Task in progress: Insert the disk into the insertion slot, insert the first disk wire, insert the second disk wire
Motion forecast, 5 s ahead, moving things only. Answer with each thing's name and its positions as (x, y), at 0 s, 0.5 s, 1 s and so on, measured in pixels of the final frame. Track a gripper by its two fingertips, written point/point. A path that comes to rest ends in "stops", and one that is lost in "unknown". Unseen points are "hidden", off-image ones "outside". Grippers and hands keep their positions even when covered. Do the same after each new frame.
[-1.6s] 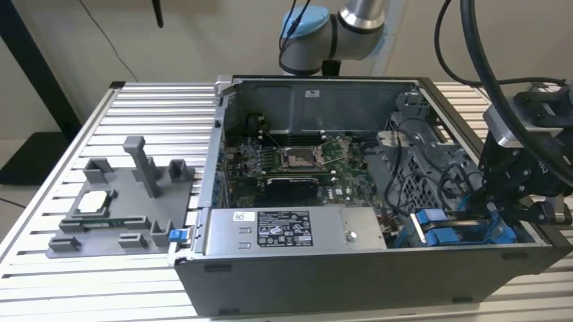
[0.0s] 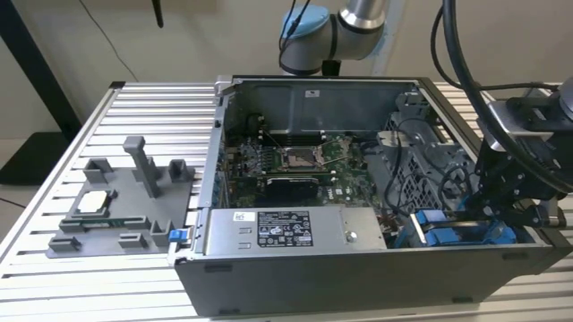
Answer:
blue SATA data cable: (467, 203) (469, 202) (470, 201) (472, 200) (476, 198) stops
gripper: (473, 211)/(473, 211) (467, 183)/(489, 234) (469, 176)/(495, 234) (476, 166)/(504, 225) (480, 160)/(510, 219) (483, 156)/(514, 215) (484, 155)/(514, 215) (484, 155)/(515, 215) (485, 155)/(516, 215) stops

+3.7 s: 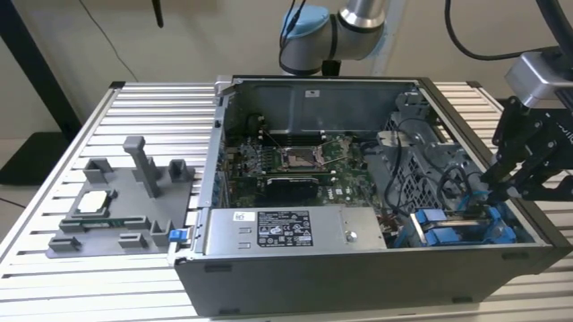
gripper: (485, 155)/(516, 215) (486, 155)/(517, 214) (488, 155)/(520, 214) (488, 153)/(519, 212) (488, 150)/(518, 207) (490, 145)/(520, 201) (490, 148)/(520, 203) (496, 177)/(499, 183) (496, 181)/(496, 181) stops

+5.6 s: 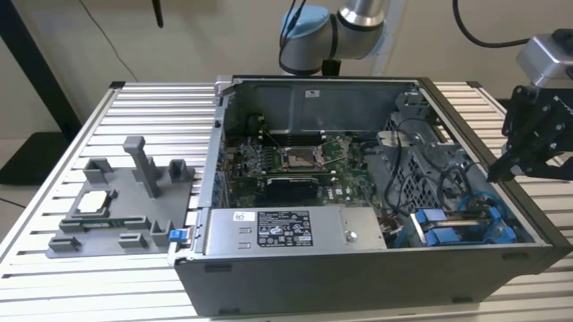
black disk power cable: (459, 176) (455, 176) (450, 176) (446, 178) (442, 181) (439, 183) (439, 185) (440, 186) (443, 185) (447, 185) (449, 184)
gripper: (497, 173)/(497, 173) (486, 170)/(486, 170) (471, 172)/(471, 172) (457, 176)/(457, 176) (447, 180)/(447, 180) (443, 183)/(443, 183) (442, 187)/(442, 187) (446, 189)/(446, 189) (454, 189)/(454, 189) (463, 191)/(463, 191) (468, 197)/(468, 197)

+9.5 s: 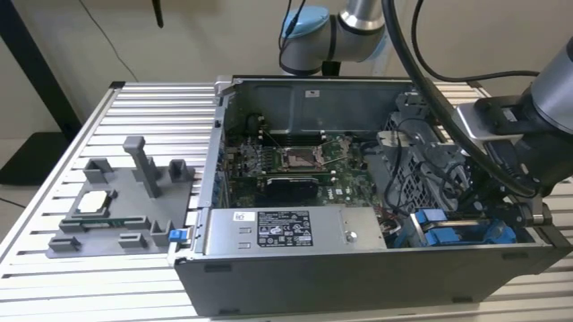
gripper: (467, 204)/(467, 204) (467, 205)/(467, 205) (467, 205)/(467, 205) (466, 205)/(466, 205) (465, 206)/(465, 206) (458, 180)/(480, 232) (458, 174)/(484, 233) (465, 163)/(493, 224) (471, 155)/(500, 216) (477, 146)/(508, 208) (477, 146)/(508, 208)

